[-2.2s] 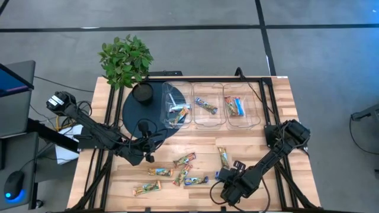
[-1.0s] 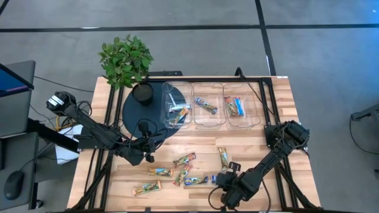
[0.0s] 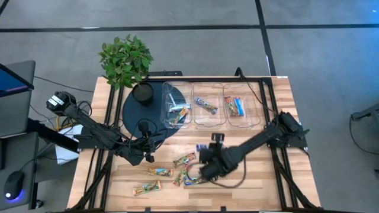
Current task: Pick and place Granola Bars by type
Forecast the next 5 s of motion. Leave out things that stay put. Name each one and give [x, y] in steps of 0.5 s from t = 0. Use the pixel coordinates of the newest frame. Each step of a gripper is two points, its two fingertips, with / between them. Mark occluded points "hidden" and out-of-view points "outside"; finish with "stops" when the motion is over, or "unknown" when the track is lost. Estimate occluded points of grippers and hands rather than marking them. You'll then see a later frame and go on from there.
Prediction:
blue granola bar: [210, 148] [200, 122] [198, 109] [203, 109] stops
robot's right gripper: [209, 149]/[210, 147] [205, 115]/[207, 113] [209, 99]/[211, 98] [207, 103]/[208, 102] [208, 105]/[209, 104] [207, 106]/[210, 103] [212, 105]/[216, 101] [205, 144]/[206, 139] [188, 164]/[187, 160] [182, 167]/[181, 162] [181, 166]/[180, 159]

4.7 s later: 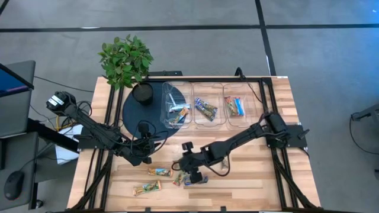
red and green granola bar: [185, 159] hidden hidden hidden hidden hidden [189, 158] [198, 151] [208, 143] [215, 137] [235, 122]
robot's right gripper: [182, 167]/[181, 162] [181, 166]/[180, 159] [181, 164]/[180, 156] [185, 161]/[185, 156] [185, 160]/[185, 157] [187, 160]/[186, 157] [188, 160]/[187, 156] [194, 153]/[194, 150] [209, 144]/[209, 141] [213, 139]/[214, 136] [234, 122]/[236, 118]

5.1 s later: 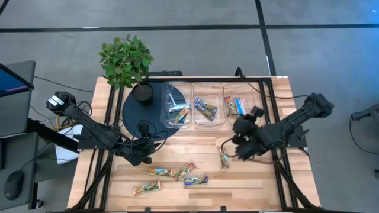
red and green granola bar: [239, 118] [237, 112] [235, 106] stops
robot's left gripper: [161, 137]/[161, 142] [162, 137]/[162, 143] [161, 137]/[162, 143] [161, 137]/[162, 143] [161, 138]/[162, 143] [161, 138]/[162, 143] [163, 143]/[163, 149] [163, 157]/[162, 163] [165, 167]/[164, 173] [165, 165]/[163, 174] [165, 167]/[163, 177]
robot's right gripper: [237, 118]/[239, 115] [239, 107]/[242, 105] [238, 101]/[241, 100] [236, 101]/[239, 100] [236, 102]/[239, 101] [235, 102]/[241, 99] [229, 116]/[233, 111] [227, 146]/[229, 138] [229, 159]/[231, 152] stops

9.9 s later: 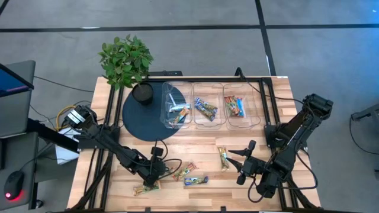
orange and green granola bar: [163, 168] [170, 153] [177, 122] [179, 104] [179, 102] stops
robot's left gripper: [164, 166]/[163, 171] [174, 152]/[174, 156] [179, 121]/[180, 124] [178, 103]/[181, 107] [176, 98]/[178, 101] [175, 97]/[179, 102] [176, 98]/[179, 104] [180, 120]/[181, 128] [169, 146]/[170, 153] [166, 146]/[167, 153] [166, 146]/[167, 153]
robot's right gripper: [226, 157]/[228, 152] [226, 157]/[228, 152] [226, 157]/[228, 152] [226, 157]/[228, 152] [226, 157]/[228, 152] [226, 157]/[228, 152] [226, 157]/[228, 151] [225, 156]/[227, 151] [216, 154]/[217, 149] [199, 173]/[198, 167] [193, 183]/[191, 178]

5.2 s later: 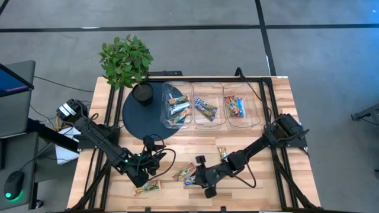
blue granola bar: [196, 180] [196, 180] [197, 179] [197, 178] [198, 179] [199, 179] [200, 180] [201, 160] [202, 139] [203, 121] [205, 107]
robot's right gripper: [192, 183]/[191, 178] [194, 184]/[193, 179] [195, 181]/[194, 176] [197, 180]/[196, 175] [197, 180]/[196, 176] [197, 181]/[196, 178] [199, 183]/[198, 179] [198, 173]/[198, 170] [193, 150]/[194, 146] [204, 116]/[206, 113] [210, 101]/[213, 99]

